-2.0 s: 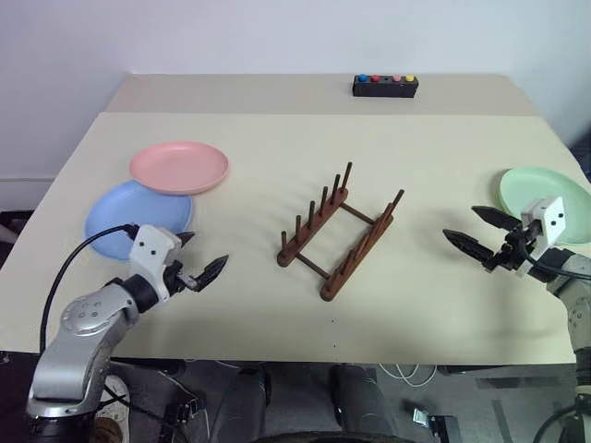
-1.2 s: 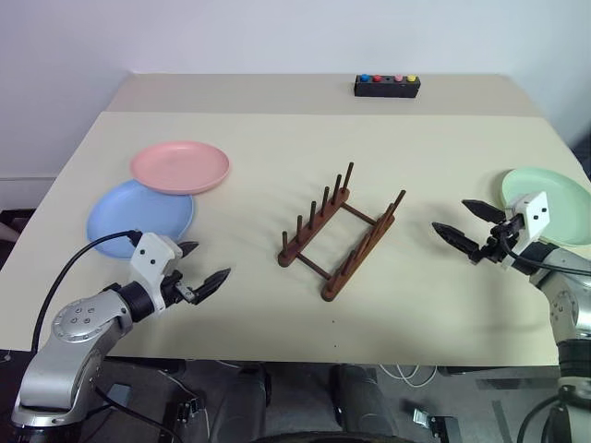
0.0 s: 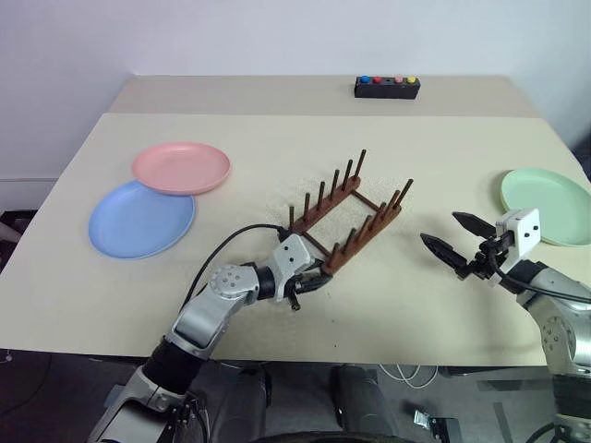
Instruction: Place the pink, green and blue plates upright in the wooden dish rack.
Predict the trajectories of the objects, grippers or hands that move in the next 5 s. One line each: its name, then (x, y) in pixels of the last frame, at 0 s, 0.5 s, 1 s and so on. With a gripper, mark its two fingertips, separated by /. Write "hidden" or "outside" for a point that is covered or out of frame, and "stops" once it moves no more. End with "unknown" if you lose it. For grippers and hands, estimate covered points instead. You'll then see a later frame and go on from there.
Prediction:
wooden dish rack: (347, 217) (328, 203) (333, 222) (336, 222) (332, 218) (363, 224) (361, 221) (360, 219) (357, 208) stops
left gripper: (324, 262)/(332, 276) (304, 248)/(311, 261) (294, 259)/(297, 275) (298, 250)/(309, 289) (297, 252)/(306, 267) (315, 246)/(321, 264) (303, 239)/(311, 267) (302, 268)/(305, 276) (305, 245)/(309, 251) (291, 247)/(295, 253) (194, 190)/(225, 199)
right gripper: (420, 234)/(452, 212) (416, 231)/(447, 209) (416, 234)/(449, 213) (415, 232)/(448, 210) (410, 232)/(442, 210) (420, 255)/(450, 231) (426, 259)/(451, 240) (415, 263)/(418, 258) (406, 247)/(408, 243) (401, 259)/(403, 255) (388, 256)/(390, 252)

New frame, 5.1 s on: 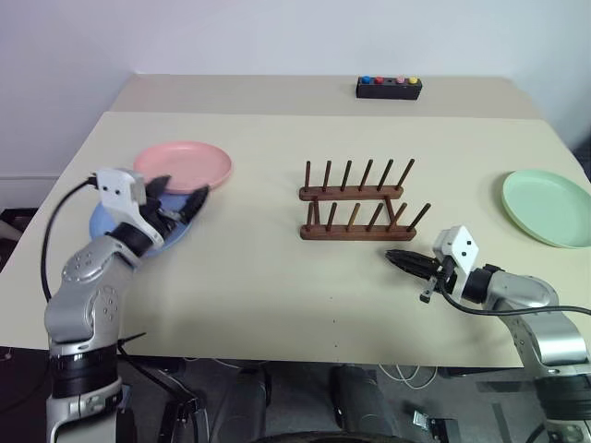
pink plate: (179, 168) (179, 168) (180, 166) (182, 160) (200, 132) (252, 80) (288, 87) (307, 100) (311, 91) (356, 70) (416, 78)
left gripper: (171, 175)/(209, 186) (123, 173)/(145, 154) (128, 173)/(140, 161) (135, 167)/(140, 161) (144, 128)/(149, 122) (179, 66)/(190, 61) (216, 68)/(227, 65) (239, 76)/(250, 75) (217, 71)/(236, 68) (167, 79)/(203, 75) (224, 178)/(259, 200)
right gripper: (385, 255)/(387, 250) (369, 251)/(371, 246) (362, 253)/(364, 248) (359, 253)/(361, 248) (345, 236)/(347, 231) (299, 185)/(302, 171) (288, 190)/(296, 147) (293, 180)/(293, 167) (301, 169)/(300, 160) (337, 139)/(341, 132) (413, 116)/(430, 108)

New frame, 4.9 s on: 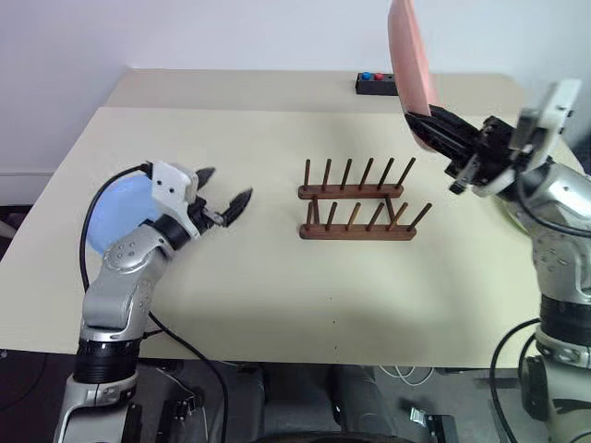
pink plate: (413, 69) (431, 113) (424, 144) (420, 173) stops
green plate: (550, 206) (550, 206) (550, 206) (550, 206) (550, 206) (550, 206) (557, 189) (567, 151) hidden (364, 90) (368, 114)
left gripper: (215, 168)/(252, 188) (260, 219)/(286, 248) (266, 220)/(292, 251) (271, 220)/(296, 253) (275, 220)/(301, 253) (280, 220)/(305, 254) (280, 221)/(305, 255) (281, 221)/(306, 256) (280, 221)/(305, 256) (273, 217)/(299, 251) (272, 216)/(297, 249)
right gripper: (405, 113)/(423, 104) (441, 125)/(456, 124) (436, 136)/(450, 135) (432, 143)/(446, 144) (457, 177)/(475, 173) (481, 210)/(504, 203) (496, 213)/(513, 204) (510, 191)/(523, 182) (466, 39)/(485, 36) (388, 76)/(404, 76) (374, 109)/(389, 111)

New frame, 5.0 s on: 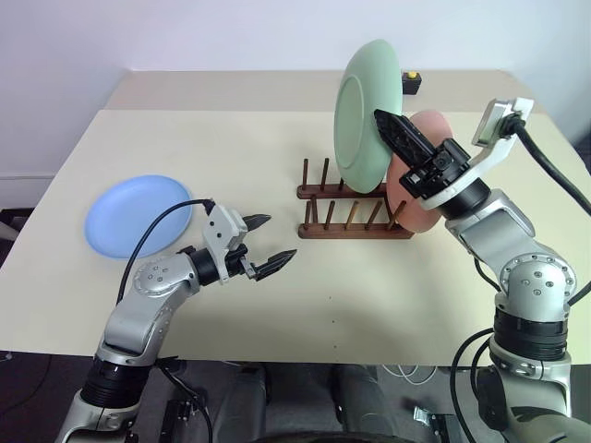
green plate: (368, 116) (376, 120) (383, 125) (377, 146) (371, 165) (370, 166) (373, 166) (373, 166) (373, 166) (374, 172) (374, 172)
blue plate: (139, 217) (139, 217) (139, 217) (139, 217) (139, 217) (139, 217) (139, 217) (139, 216) (146, 199) (191, 90) (271, 85)
left gripper: (272, 216)/(297, 249) (272, 216)/(297, 249) (272, 216)/(297, 249) (272, 216)/(297, 249) (271, 216)/(297, 249) (270, 214)/(295, 248) (160, 175)/(199, 185) (75, 222)/(94, 205) (91, 213)/(97, 207) (115, 83)/(126, 78) (196, 63)/(206, 60)
right gripper: (374, 111)/(389, 113) (382, 113)/(396, 115) (388, 116)/(403, 118) (384, 119)/(399, 122) (381, 118)/(395, 120) (381, 87)/(411, 65) (305, 177)/(331, 123) (300, 179)/(325, 123) (302, 181)/(327, 126) (283, 183)/(304, 127) (278, 180)/(288, 128)

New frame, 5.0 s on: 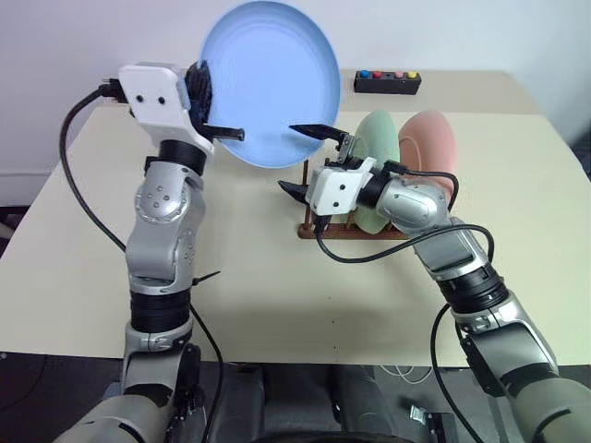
blue plate: (270, 85) (284, 83) (276, 63) (266, 39) (280, 105) (306, 108) (310, 129) (313, 148) (318, 170) stops
left gripper: (195, 63)/(205, 60) (208, 60)/(218, 56) (135, 62)/(165, 48) (44, 64)/(98, 38) (180, 163)/(223, 178) (225, 208)/(258, 231) (230, 217)/(260, 242) (231, 218)/(260, 243) (232, 219)/(261, 245) (235, 220)/(264, 246) (240, 217)/(270, 243)
right gripper: (278, 181)/(289, 126) (282, 168)/(278, 157) (267, 136)/(273, 126) (248, 96)/(267, 87) (273, 125)/(291, 121) (297, 114)/(315, 113) (304, 128)/(319, 128) (299, 132)/(323, 128) (295, 137)/(328, 126) (398, 111)/(443, 86) (479, 127)/(530, 90)

